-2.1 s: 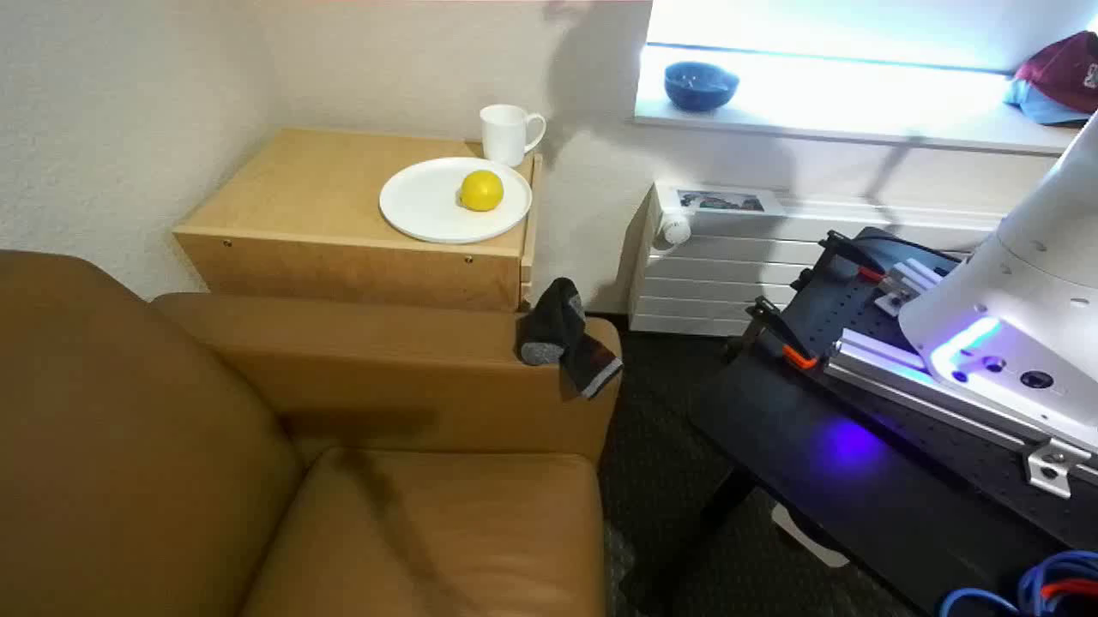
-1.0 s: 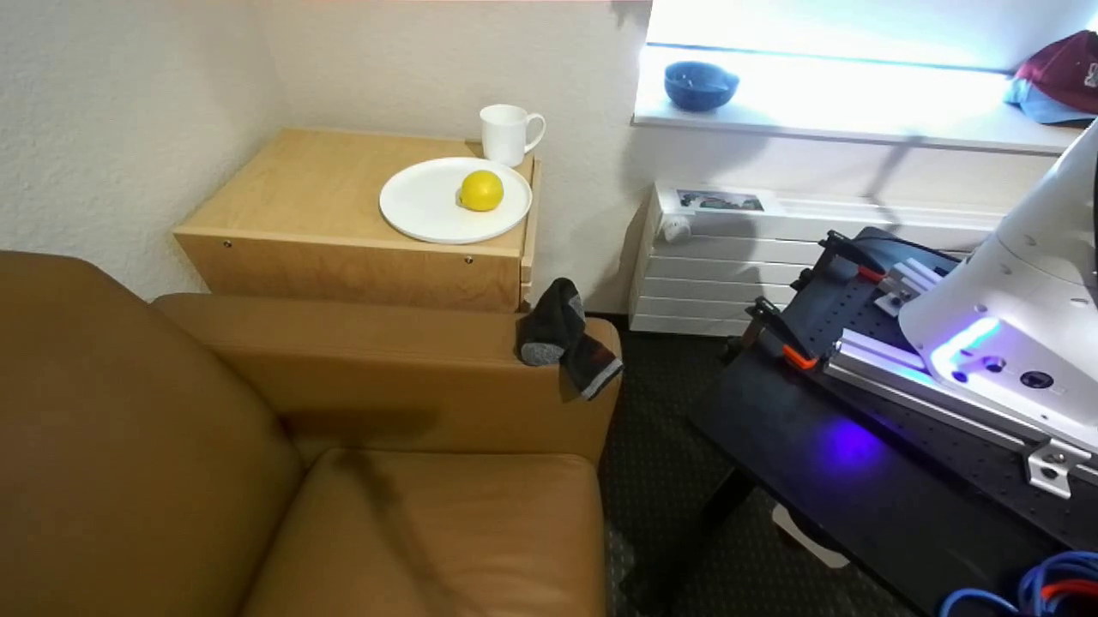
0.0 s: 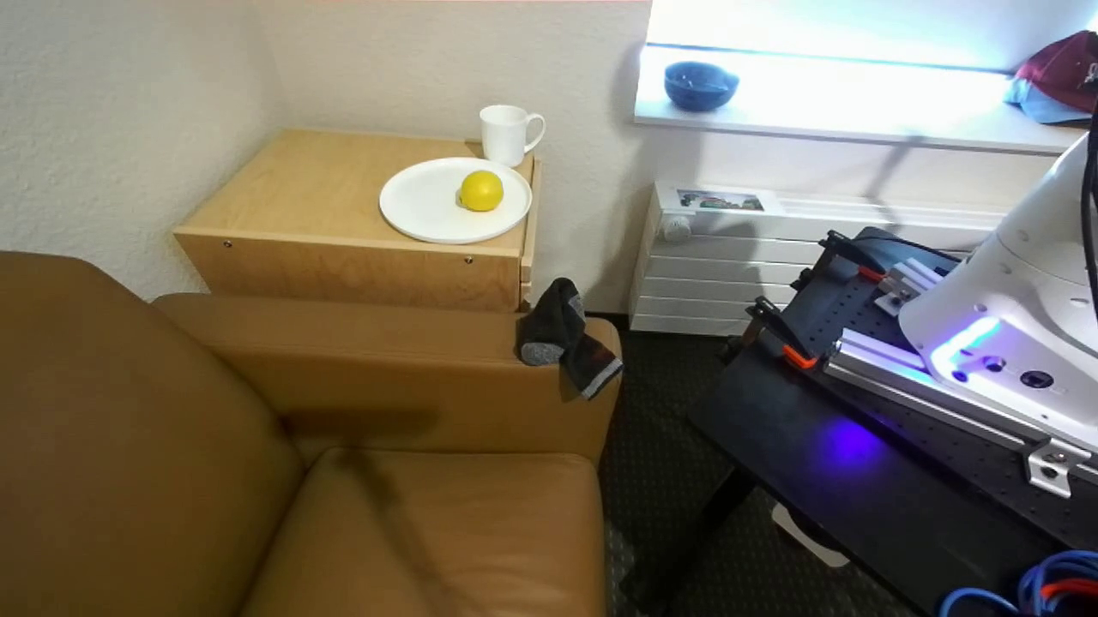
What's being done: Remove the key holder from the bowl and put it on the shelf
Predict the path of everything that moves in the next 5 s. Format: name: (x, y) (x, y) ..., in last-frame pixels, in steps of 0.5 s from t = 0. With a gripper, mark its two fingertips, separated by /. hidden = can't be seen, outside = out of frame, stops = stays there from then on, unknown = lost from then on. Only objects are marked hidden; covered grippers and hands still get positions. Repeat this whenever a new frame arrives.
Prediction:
gripper: outside (737, 5)/outside (730, 7)/outside (729, 24)/(692, 16) (727, 67)/(698, 55) (711, 84)/(688, 69) (704, 84)/(684, 68) (704, 88)/(685, 72) (705, 90)/(686, 75) (706, 102)/(687, 88) (701, 100)/(690, 92)

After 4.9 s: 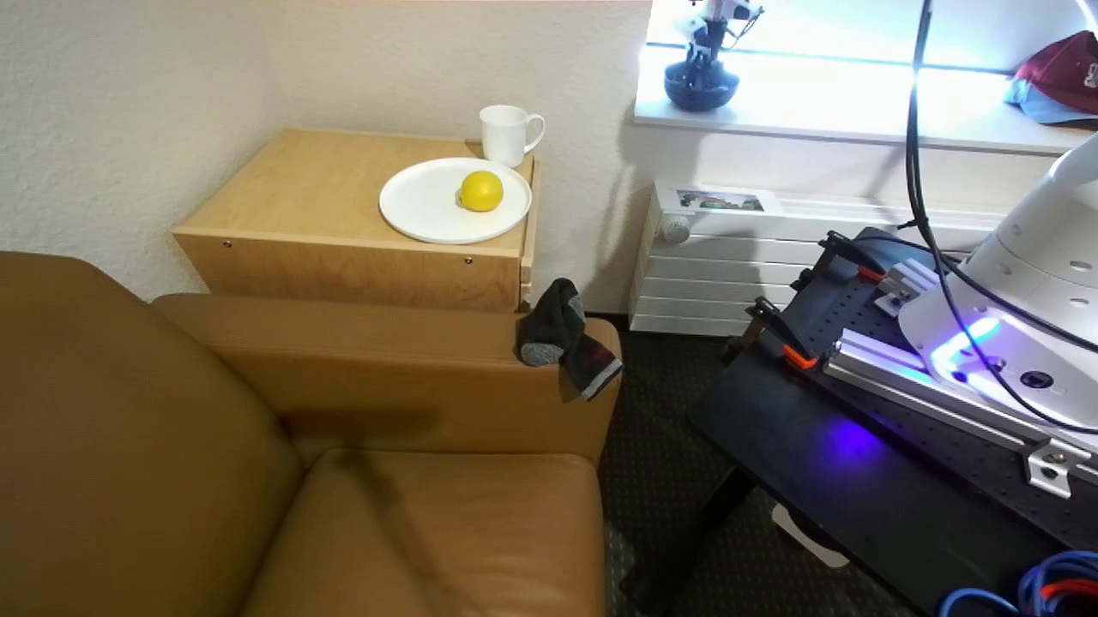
small metal key holder: (693, 84) (694, 84) (694, 84) (696, 71) (700, 38) hidden hidden (820, 20) (797, 44) (776, 69) (776, 93)
gripper: (702, 102)/(689, 91) (698, 99)/(692, 94) (698, 98)/(692, 93) (695, 78)/(689, 73) (708, 21)/(701, 15) outside outside (842, 13)/(827, 9) (783, 64)/(771, 59) (781, 69)/(772, 63) (780, 87)/(774, 83)

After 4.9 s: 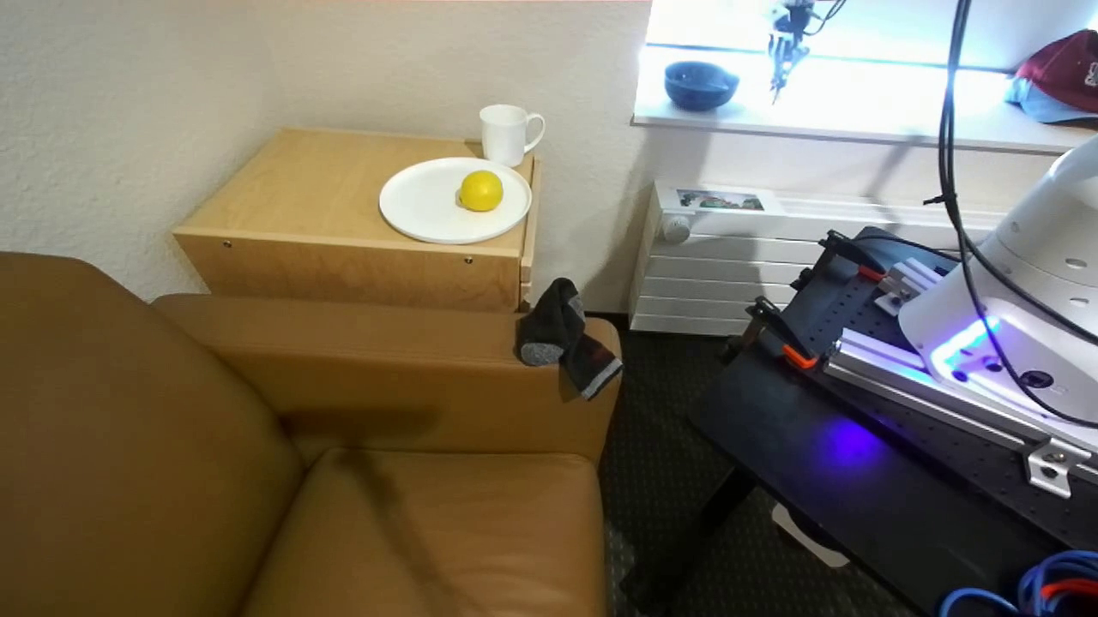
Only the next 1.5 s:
gripper: (780, 87)/(774, 83) (781, 87)/(774, 84) (790, 107)/(777, 103) (789, 87)/(769, 79)

